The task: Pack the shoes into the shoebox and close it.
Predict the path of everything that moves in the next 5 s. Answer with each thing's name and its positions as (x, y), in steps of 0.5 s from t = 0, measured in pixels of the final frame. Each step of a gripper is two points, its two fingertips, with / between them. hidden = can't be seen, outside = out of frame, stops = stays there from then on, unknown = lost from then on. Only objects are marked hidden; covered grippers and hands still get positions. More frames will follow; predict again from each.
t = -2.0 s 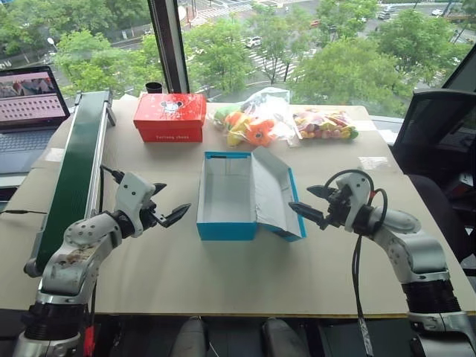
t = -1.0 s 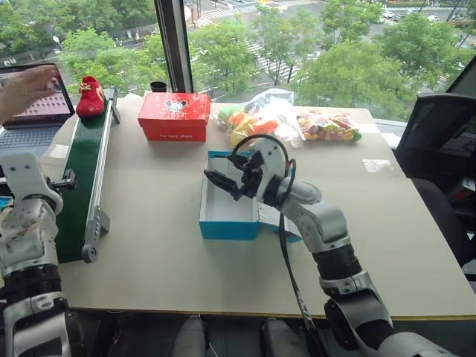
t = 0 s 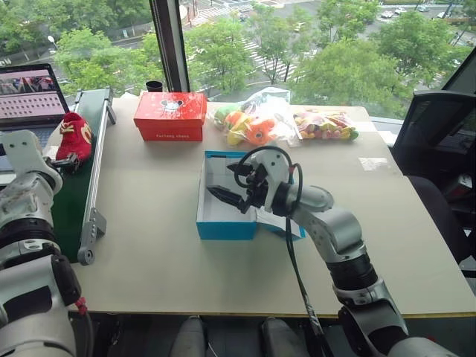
red shoe with cream logo: (75, 140) (70, 165) (125, 132) (179, 99) (246, 106) (251, 111) (250, 112) (245, 126) (239, 158) (233, 189) (248, 191)
blue shoebox with hinged lid: (248, 195) (248, 195) (251, 194) (254, 194) (248, 194) (248, 194) (248, 194) (248, 194) (248, 194) (248, 194) (259, 190)
left gripper: (38, 152)/(74, 155) (51, 164)/(78, 167) (109, 134)/(129, 137) (168, 105)/(179, 108) (233, 110)/(245, 114) (239, 115)/(251, 118) (237, 116)/(249, 119) (223, 127)/(237, 134) (194, 152)/(212, 165) (165, 177)/(188, 196) (169, 177)/(192, 195)
right gripper: (226, 167)/(207, 187) (225, 170)/(205, 192) (235, 159)/(222, 171) (245, 149)/(239, 150) (260, 121)/(253, 120) (266, 122)/(260, 120) (265, 124)/(259, 123) (260, 136)/(254, 137) (251, 160)/(247, 163) (242, 184)/(240, 190) (246, 182)/(243, 188)

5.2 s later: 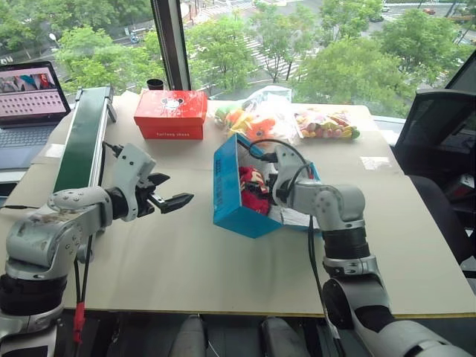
red shoe with cream logo: (254, 191) (246, 193) (237, 195) (237, 195) (237, 195) (237, 195) (237, 195) (242, 195) (238, 195) stops
red shoe with cream logo: hidden hidden (49, 74) (90, 100) (91, 119) (85, 140) (80, 160) (123, 141) (177, 134) (214, 134) (220, 134)
blue shoebox with hinged lid: (263, 189) (257, 192) (248, 195) (248, 195) (248, 195) (248, 195) (248, 195) (253, 194) (251, 194) stops
left gripper: (170, 177)/(194, 195) (140, 176)/(169, 190) (102, 175)/(138, 184) (57, 186)/(96, 189) (44, 170)/(82, 172) (48, 173)/(86, 175) (63, 171)/(94, 178) (115, 149)/(137, 154) (170, 142)/(190, 147) (208, 143)/(227, 149) (215, 144)/(232, 151)
right gripper: (247, 181)/(244, 187) (242, 157)/(233, 170) (237, 143)/(221, 164) (224, 164)/(209, 185) (216, 169)/(199, 192) (218, 167)/(200, 190) (219, 167)/(201, 189) (221, 151)/(201, 167) (221, 132)/(207, 140) (229, 123)/(220, 125) (247, 131)/(239, 134)

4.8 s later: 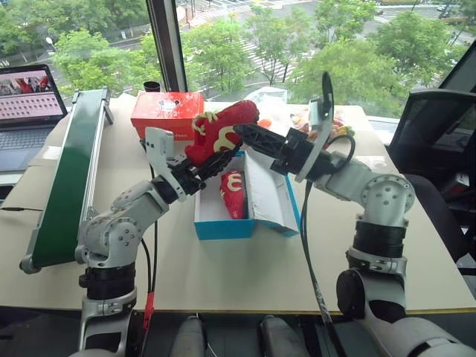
red shoe with cream logo: (222, 135) (217, 133) (222, 132) (223, 126) (215, 148) (209, 167) (213, 183) (214, 199) stops
left gripper: (216, 145)/(234, 152) (212, 143)/(230, 150) (216, 144)/(233, 150) (219, 138)/(237, 145) (184, 159)/(206, 171) (159, 181)/(184, 199) (170, 202)/(195, 224) (173, 202)/(199, 223) (178, 197)/(202, 220) (175, 189)/(197, 213) (154, 190)/(178, 215)
right gripper: (241, 125)/(233, 128) (255, 140)/(247, 142) (254, 144)/(246, 147) (239, 120)/(231, 123) (229, 141)/(223, 145) (222, 159)/(218, 163) (223, 174)/(219, 178) (222, 193)/(217, 199) (223, 168)/(219, 175) (230, 151)/(223, 159) (222, 169)/(225, 183)

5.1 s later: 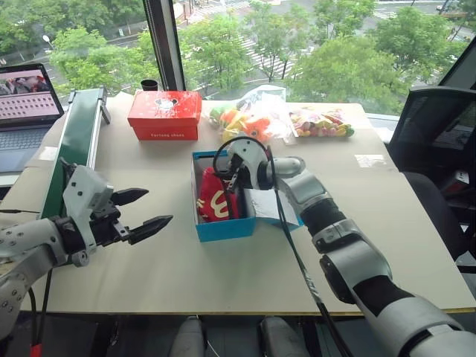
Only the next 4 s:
blue shoebox with hinged lid: (244, 194) (245, 194) (251, 193) (244, 193) (260, 184) (242, 184) (229, 193) stops
left gripper: (149, 191)/(173, 216) (154, 187)/(178, 212) (177, 181)/(193, 208) (191, 174)/(203, 202) (191, 171)/(202, 200) (189, 180)/(203, 207) (188, 194)/(208, 219) (173, 198)/(196, 215) (157, 202)/(184, 210)
right gripper: (219, 175)/(225, 190) (210, 181)/(219, 199) (283, 226)/(276, 230) (270, 245)/(263, 247) (303, 193)/(297, 195) (248, 183)/(241, 186) (192, 191)/(187, 195) (263, 194)/(249, 201) (335, 198)/(311, 207)

